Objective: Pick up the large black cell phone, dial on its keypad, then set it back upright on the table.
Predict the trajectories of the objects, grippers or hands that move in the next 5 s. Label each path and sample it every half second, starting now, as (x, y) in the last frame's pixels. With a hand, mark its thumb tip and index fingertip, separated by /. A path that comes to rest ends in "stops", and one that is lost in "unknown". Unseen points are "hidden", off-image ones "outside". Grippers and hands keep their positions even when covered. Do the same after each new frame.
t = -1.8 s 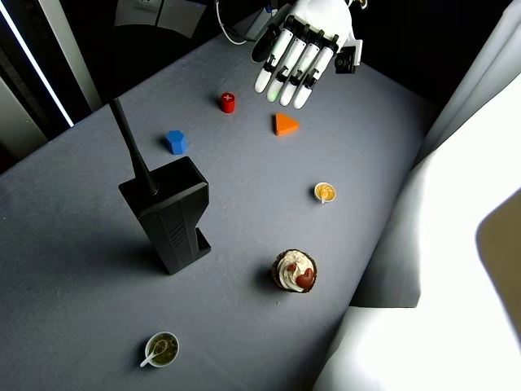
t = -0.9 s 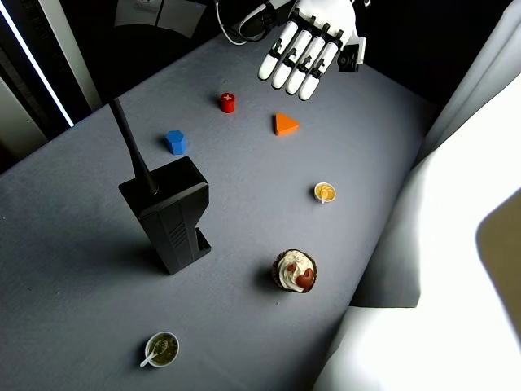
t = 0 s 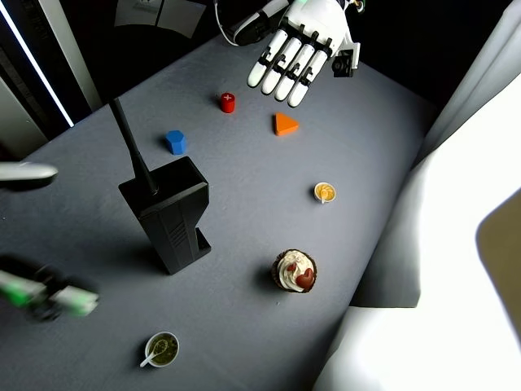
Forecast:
large black cell phone with antenna: (169, 212) (169, 212) (169, 212) (169, 212) (169, 212) (169, 210) (164, 204) (163, 198) (168, 178) (183, 151) (197, 141)
left robot hand: (56, 172)/(97, 300) (85, 165)/(126, 293) (113, 159)/(156, 286) (127, 155)/(173, 278) (136, 153)/(187, 269) (145, 154)/(201, 256) (150, 162)/(205, 222) (154, 158)/(197, 196) (156, 141)/(207, 174) (167, 118)/(226, 143) (178, 109)/(239, 132)
right robot hand: (237, 42)/(251, 86) (236, 42)/(249, 86) (235, 43)/(247, 87) (236, 42)/(248, 86) (237, 41)/(251, 85) (238, 40)/(252, 84) (238, 39)/(252, 84) (241, 41)/(256, 83) (242, 42)/(259, 84) (262, 59)/(260, 90) (266, 72)/(260, 103)

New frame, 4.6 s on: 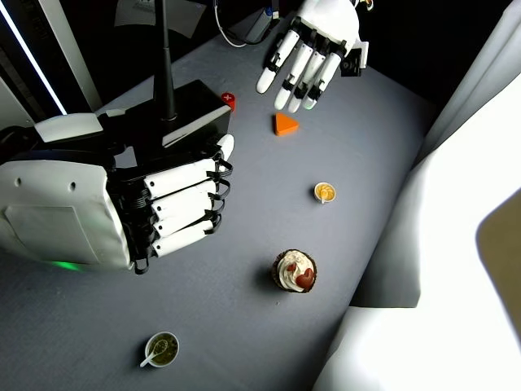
large black cell phone with antenna: (186, 145) (199, 140) (212, 135) (225, 129) (226, 135) (229, 133) (228, 132) (228, 132) (228, 127) (221, 143) (213, 146)
left robot hand: (169, 113)/(230, 137) (181, 108)/(242, 131) (192, 103)/(253, 125) (204, 98)/(265, 119) (204, 102)/(265, 126) (207, 101)/(271, 120) (206, 100)/(272, 117) (205, 100)/(271, 117) (204, 94)/(273, 112) (200, 108)/(266, 128) (191, 112)/(254, 130)
right robot hand: (267, 63)/(260, 91) (266, 75)/(260, 106) (265, 87)/(261, 121) (265, 99)/(261, 135) (258, 105)/(257, 144) (262, 90)/(260, 126) (259, 104)/(258, 141) (256, 113)/(255, 153) (268, 81)/(268, 117) (239, 64)/(238, 82) (238, 26)/(252, 87)

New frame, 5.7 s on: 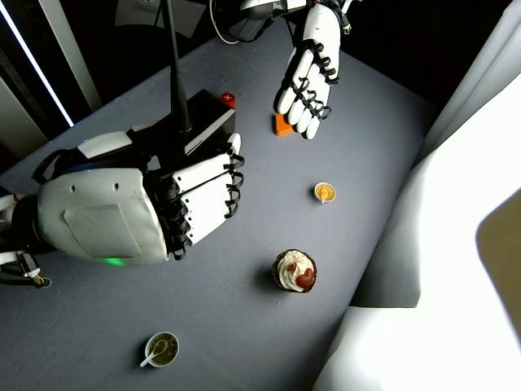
large black cell phone with antenna: (199, 153) (199, 163) (200, 174) (202, 171) (202, 169) (197, 169) (195, 169) (194, 169) stops
left robot hand: (176, 121)/(236, 134) (177, 130)/(234, 146) (181, 142)/(234, 159) (183, 139)/(235, 155) (183, 138)/(234, 152) (179, 139)/(228, 152) (177, 140)/(228, 152) (175, 141)/(233, 153) (152, 121)/(233, 163) (129, 102)/(233, 172) (106, 82)/(233, 182)
right robot hand: (243, 10)/(280, 112) (271, 22)/(307, 130) (256, 28)/(289, 135) (260, 29)/(290, 135) (263, 29)/(291, 135) (264, 29)/(290, 135) (263, 29)/(290, 135) (263, 29)/(290, 135) (262, 28)/(290, 135) stops

